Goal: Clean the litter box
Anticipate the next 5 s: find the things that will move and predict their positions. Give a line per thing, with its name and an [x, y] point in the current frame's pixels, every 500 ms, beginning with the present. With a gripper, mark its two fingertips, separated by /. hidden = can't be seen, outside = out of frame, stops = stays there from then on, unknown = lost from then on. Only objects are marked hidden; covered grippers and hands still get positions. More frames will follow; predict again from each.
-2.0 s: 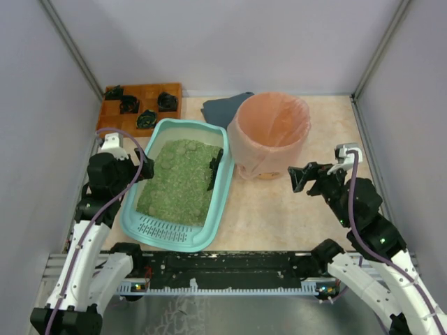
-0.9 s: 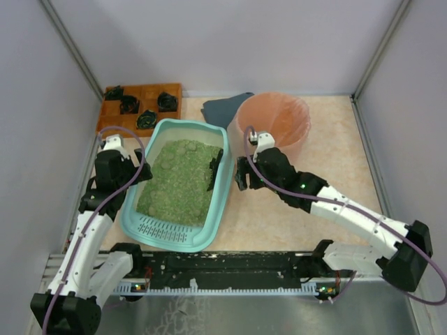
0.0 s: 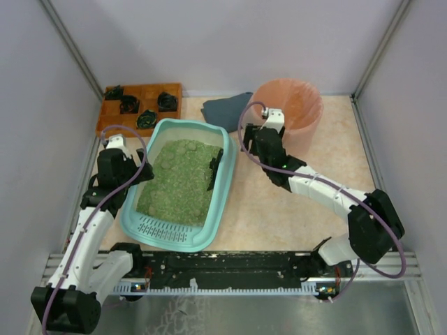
bin lined with pink bag: [284, 121] [297, 112] stops
teal litter box: [180, 185] [180, 185] [180, 185] [215, 182] [236, 181] stops
black slotted scoop: [214, 170] [214, 170] [214, 170] [243, 161] [256, 155] stops
green litter clump: [191, 147] [191, 147] [191, 147] [209, 145] [217, 145] stops
green litter clump: [180, 151] [180, 151] [180, 151] [201, 152] [210, 153] stops
robot's left gripper: [126, 173]/[149, 167] [121, 174]/[144, 166] [138, 175]/[157, 171] [178, 186]/[196, 185] [178, 175]/[200, 178] [159, 176]/[182, 181] [158, 176]/[181, 181] [159, 176]/[182, 181] [160, 176]/[183, 181] [163, 177]/[186, 183] [164, 178]/[187, 183]
robot's right gripper: [246, 136]/[265, 138] [272, 128]/[292, 131] [265, 149]/[283, 148] [276, 170]/[294, 169] [281, 176]/[300, 176] [262, 149]/[281, 149] [258, 135]/[269, 136] [257, 132]/[265, 132] [255, 135]/[262, 135] [253, 139]/[259, 138] [254, 141]/[257, 141]

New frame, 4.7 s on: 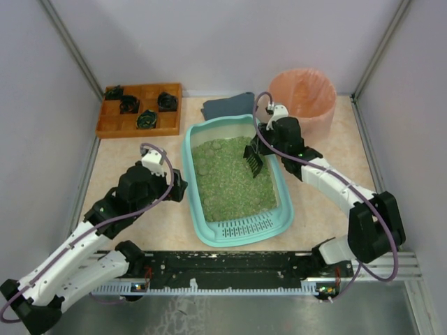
teal litter box: [236, 181] [236, 181] [236, 181] [236, 181] [236, 181] [226, 184] [220, 186] stops
black slotted scoop: [255, 155] [254, 153] [255, 149] [257, 155] [258, 162] [252, 165] [244, 163] [234, 148] [227, 139] [221, 142] [214, 147]
green litter clump: [217, 145] [217, 145] [217, 145] [217, 145] [217, 145] [213, 147] [208, 148] [206, 148] [206, 148] [206, 148] [203, 149]
green litter clump: [210, 153] [210, 153] [210, 153] [210, 153] [210, 153] [205, 154] [200, 155] stops
robot's left gripper: [163, 177]/[186, 182] [164, 178]/[187, 183] [161, 178]/[185, 181] [178, 177]/[199, 178] [180, 168]/[200, 169] [177, 170]/[190, 168] [166, 173]/[180, 171] [162, 164]/[183, 165] [158, 163]/[179, 165] stops
robot's right gripper: [251, 142]/[256, 141] [254, 140]/[257, 140] [254, 132]/[257, 131] [258, 143]/[260, 142] [259, 149]/[262, 148] [259, 150]/[262, 149] [247, 152]/[250, 151] [236, 127]/[238, 126] [226, 127]/[228, 126] [220, 128]/[222, 127] [211, 133]/[213, 132]

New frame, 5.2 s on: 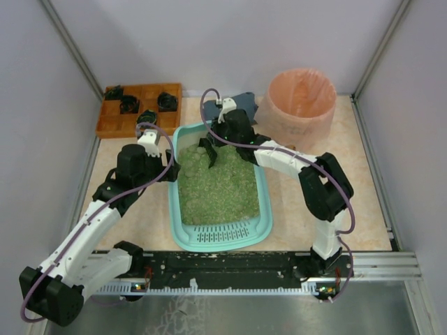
black slotted scoop: [210, 149] [211, 155] [213, 163] [216, 172] [217, 176] [227, 171] [231, 164] [232, 169] [232, 165] stops
green litter clump: [201, 150] [202, 154] [204, 162] [207, 169] [207, 172] [217, 165] [220, 158] [219, 161] [220, 157] [225, 156] [222, 161]
green litter clump: [196, 156] [196, 158] [198, 161] [200, 165] stops
robot's left gripper: [158, 163]/[178, 165] [157, 164]/[178, 166] [157, 165]/[178, 167] [157, 165]/[177, 167] [154, 164]/[174, 166] [149, 161]/[171, 161] [153, 151]/[176, 151] [148, 133]/[171, 131] [150, 127]/[172, 125] [151, 128]/[173, 128] [150, 128]/[173, 128]
robot's right gripper: [206, 137]/[209, 136] [213, 148]/[215, 148] [222, 166]/[224, 166] [222, 168]/[224, 169] [227, 171]/[229, 171] [242, 167]/[243, 168] [247, 163]/[248, 163] [250, 166]/[251, 167] [252, 163]/[253, 163] stops

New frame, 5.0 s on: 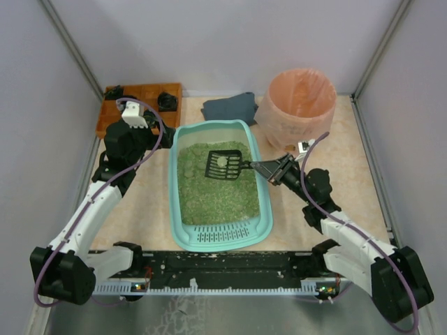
black slotted scoop: [233, 165] [234, 156] [263, 116] [303, 92] [319, 90] [322, 93] [312, 80] [247, 114] [231, 148] [225, 156] [221, 158]
green litter clump: [222, 161] [224, 152] [254, 111] [297, 88] hidden hidden hidden hidden hidden hidden hidden
robot's left gripper: [150, 128]/[173, 129] [149, 129]/[172, 129] [149, 129]/[172, 129] [149, 129]/[171, 129] [149, 129]/[171, 129] [148, 129]/[171, 129] [149, 129]/[171, 129] [160, 126]/[181, 132] [199, 150]/[210, 170] [209, 142]/[216, 159] [216, 149]/[221, 165]
robot's right gripper: [252, 163]/[253, 163] [252, 156]/[253, 156] [280, 112]/[280, 113] [326, 96]/[327, 98] [329, 86]/[332, 86] [326, 91]/[329, 91] [325, 77]/[328, 77] [262, 107]/[264, 106] [237, 139]/[239, 138] [227, 152]/[229, 151] [223, 153]/[225, 151]

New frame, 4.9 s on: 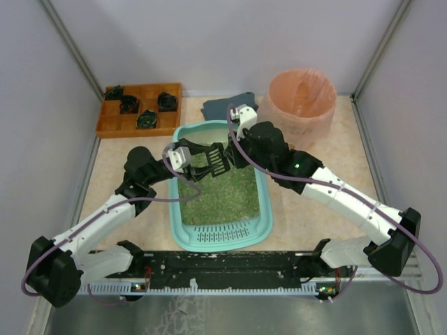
robot's left gripper: [215, 148]/[220, 164] [218, 155]/[219, 160] [218, 157]/[218, 157] [217, 156]/[217, 156] [217, 157]/[217, 157] [217, 158]/[217, 158] [212, 147]/[219, 162] [170, 135]/[190, 140] [161, 150]/[176, 149] [168, 150]/[182, 150] [173, 157]/[184, 156]
robot's right gripper: [225, 151]/[227, 150] [220, 153]/[222, 152] [220, 153]/[223, 152] [214, 152]/[222, 148] [213, 150]/[221, 147] [217, 148]/[219, 147] [219, 146]/[222, 145] [224, 141]/[227, 141] [220, 142]/[223, 142] [224, 146]/[227, 146] [221, 147]/[224, 147]

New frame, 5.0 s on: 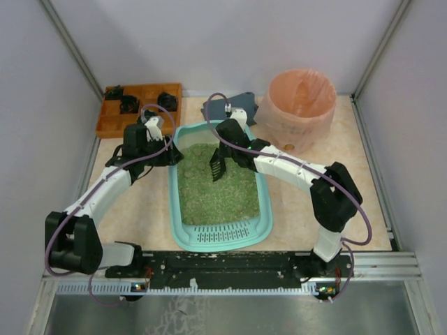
black slotted scoop: [219, 161] [209, 165] [205, 170] [210, 175] [218, 175] [230, 167] [234, 164] [235, 165] [232, 165] [227, 168] [233, 165]
green litter clump: [201, 165] [196, 166] [194, 170] [200, 175] [205, 174] [217, 164] [219, 161] [219, 161] [225, 161] [216, 170] [221, 166]
robot's left gripper: [173, 157]/[184, 156] [174, 157]/[183, 156] [173, 156]/[182, 156] [171, 153]/[180, 152] [167, 151]/[178, 151] stops
robot's right gripper: [222, 147]/[224, 147] [212, 152]/[214, 153] [208, 159]/[210, 160] [215, 164]/[217, 164] [226, 162]/[228, 163] [245, 157]/[246, 158] [256, 153]/[257, 154] [250, 156]/[251, 157] [251, 152]/[251, 153] [247, 157]/[248, 158] [250, 153]/[251, 154]

